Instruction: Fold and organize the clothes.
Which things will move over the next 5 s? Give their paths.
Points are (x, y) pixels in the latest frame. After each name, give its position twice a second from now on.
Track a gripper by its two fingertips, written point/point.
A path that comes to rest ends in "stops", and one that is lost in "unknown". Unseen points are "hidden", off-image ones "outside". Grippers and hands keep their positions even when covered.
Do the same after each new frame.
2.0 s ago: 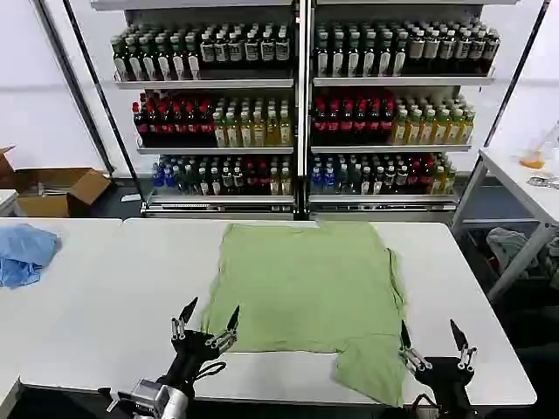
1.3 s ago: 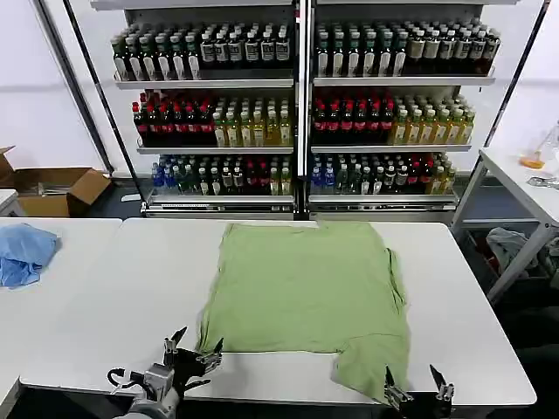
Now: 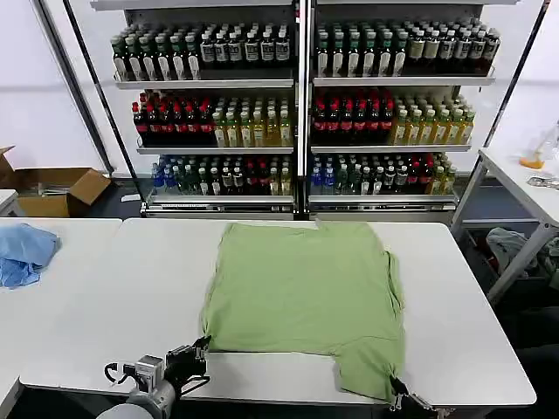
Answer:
light green shirt: (309, 295) (308, 289) (308, 279) (307, 273) (305, 271) (305, 271) (305, 272) (306, 274) (307, 290) (307, 303) (306, 308)
robot's left gripper: (211, 334)/(212, 334) (206, 317)/(208, 318) (211, 293)/(212, 293) (215, 279)/(222, 280) (204, 278)/(232, 284) (204, 288)/(227, 292) (219, 294)/(220, 294) (221, 296)/(222, 296) (216, 317)/(217, 317) (188, 340)/(219, 347) (177, 317)/(208, 324)
robot's right gripper: (392, 368)/(392, 368) (408, 337)/(408, 337) (405, 297)/(405, 297) (399, 270)/(399, 270) (374, 278)/(404, 272) (381, 300)/(411, 297) (386, 307)/(386, 307) (387, 310)/(387, 310) (397, 328)/(397, 328) (388, 355)/(423, 349) (400, 328)/(435, 321)

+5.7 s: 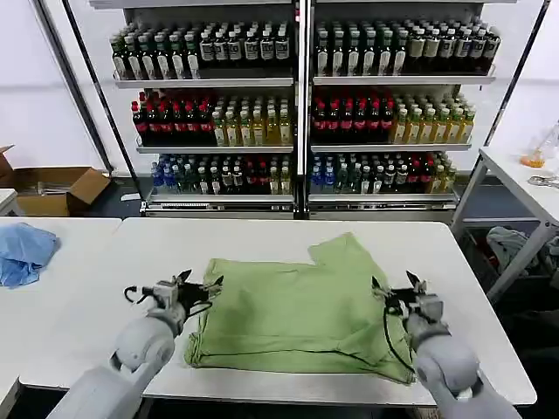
light green shirt: (304, 316) (303, 316) (302, 316) (301, 316) (300, 315) (300, 313) (299, 313) (299, 321) (298, 330) stops
robot's left gripper: (199, 266)/(225, 271) (207, 255)/(232, 260) (211, 258)/(235, 261) (221, 265)/(222, 265) (223, 264)/(223, 264) (219, 252)/(220, 252) (215, 255)/(216, 255) (211, 279)/(212, 279) (199, 290)/(225, 296) (191, 288)/(219, 294) (196, 305)/(225, 307)
robot's right gripper: (370, 268)/(399, 264) (350, 242)/(376, 240) (340, 240)/(363, 239) (345, 245)/(345, 245) (346, 244)/(346, 244) (351, 232)/(351, 232) (366, 231)/(366, 231) (377, 260)/(377, 260) (364, 286)/(393, 284) (365, 293)/(395, 289) (370, 300)/(400, 296)

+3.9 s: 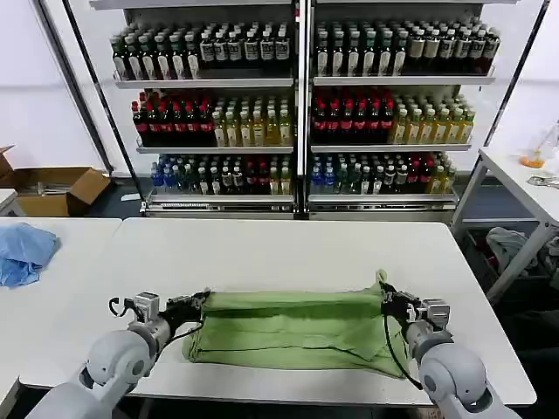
light green shirt: (298, 330) (298, 330) (298, 330) (299, 330) (295, 330) (245, 319) (223, 311) (235, 313) (248, 316) (258, 318) (258, 318)
robot's left gripper: (204, 290)/(220, 293) (194, 289)/(221, 295) (194, 300)/(223, 304) (213, 315)/(213, 315) (208, 317)/(209, 317) (155, 288)/(156, 288) (155, 260)/(156, 260) (230, 271)/(230, 271) (263, 292)/(287, 286) (269, 293)/(295, 291) (206, 287)/(232, 284)
robot's right gripper: (365, 282)/(394, 280) (365, 293)/(394, 289) (369, 298)/(400, 294) (370, 302)/(401, 298) (373, 299)/(404, 295) (374, 294)/(405, 291) (374, 293)/(406, 289) (375, 292)/(407, 288) (372, 289)/(404, 285) (369, 288)/(400, 284) (367, 287)/(397, 283)

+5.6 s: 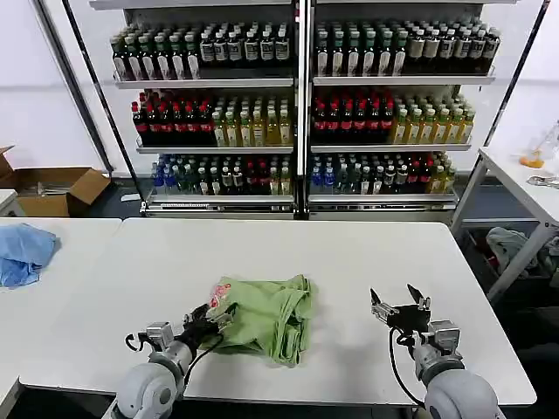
light green shirt: (258, 318) (237, 308) (216, 298) (189, 288) (131, 276) (222, 297) (261, 296) (269, 300) (269, 299) (269, 297) (289, 292)
robot's left gripper: (224, 302)/(225, 302) (228, 303)/(228, 303) (228, 294)/(228, 294) (143, 251)/(143, 250) (163, 242)/(163, 242) (262, 289)/(263, 289) (294, 279)/(321, 282) (275, 261)/(301, 261) (208, 269)/(234, 263) (189, 275)/(216, 269) (187, 277)/(214, 270)
robot's right gripper: (371, 286)/(402, 282) (371, 288)/(402, 284) (373, 286)/(404, 282) (372, 280)/(403, 276) (368, 279)/(399, 275) (374, 280)/(406, 278) (372, 285)/(404, 283) (344, 287)/(374, 287) (304, 295)/(331, 299) (302, 288)/(302, 288) (323, 270)/(323, 270)

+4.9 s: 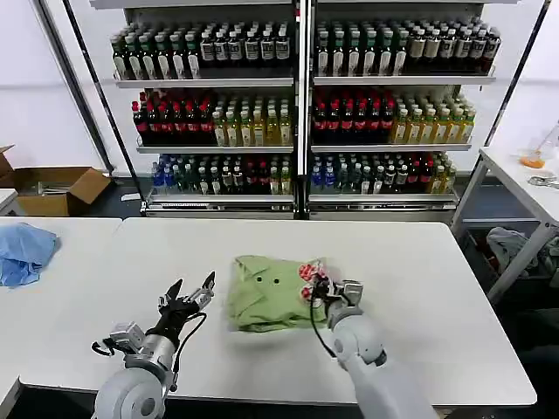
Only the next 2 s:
light green shirt: (281, 293) (319, 285) stops
robot's left gripper: (187, 277)/(214, 270) (193, 276)/(220, 270) (195, 270)/(224, 268) (193, 263)/(224, 265) (197, 263)/(229, 266)
robot's right gripper: (316, 273)/(316, 273) (343, 257)/(369, 253) (369, 258)/(400, 254) (392, 272)/(428, 270) (402, 274)/(440, 272)

